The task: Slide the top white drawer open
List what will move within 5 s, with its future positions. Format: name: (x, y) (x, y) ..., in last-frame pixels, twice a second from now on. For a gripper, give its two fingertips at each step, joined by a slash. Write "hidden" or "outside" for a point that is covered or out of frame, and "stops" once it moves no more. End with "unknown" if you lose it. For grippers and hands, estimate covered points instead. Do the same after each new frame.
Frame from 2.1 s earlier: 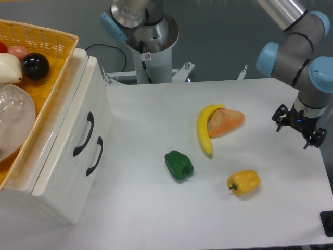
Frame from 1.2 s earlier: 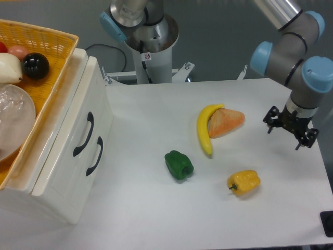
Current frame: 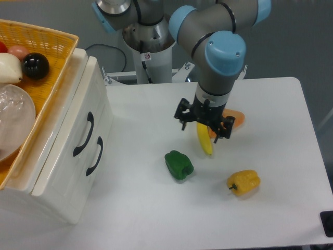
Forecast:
gripper: (216, 139)/(187, 127) (182, 144)/(152, 135) (150, 147)/(119, 139) (136, 146)/(105, 137) (126, 141)/(96, 131) (118, 141)/(88, 130) (119, 142)/(89, 131) (118, 141)/(88, 130) (117, 142)/(90, 132) (113, 141)/(88, 132) (110, 140)/(89, 133)

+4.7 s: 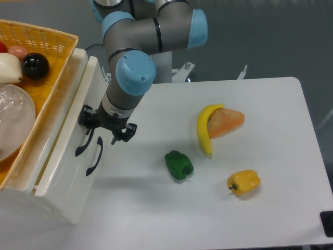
top white drawer: (68, 132) (70, 132) (71, 132) (72, 133) (72, 133) (74, 133) (77, 134) (82, 135) (86, 136) (90, 136) (92, 136)
gripper: (112, 141)/(88, 131) (108, 140)/(91, 134) (105, 139)/(93, 135) (105, 139)/(94, 135) (105, 139)/(96, 136) (107, 141)/(98, 137) (115, 141)/(106, 138) (124, 143)/(115, 139) (133, 144)/(124, 140) (142, 144)/(133, 141) (147, 144)/(138, 141)

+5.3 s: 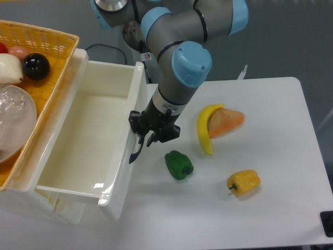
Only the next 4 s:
gripper: (148, 144)/(139, 140) (152, 144)/(143, 141) (154, 144)/(145, 141) (157, 144)/(144, 140) (161, 146)/(143, 140) (167, 146)/(146, 139) (185, 145)/(154, 136) (207, 146)/(176, 134) (249, 148)/(223, 131)

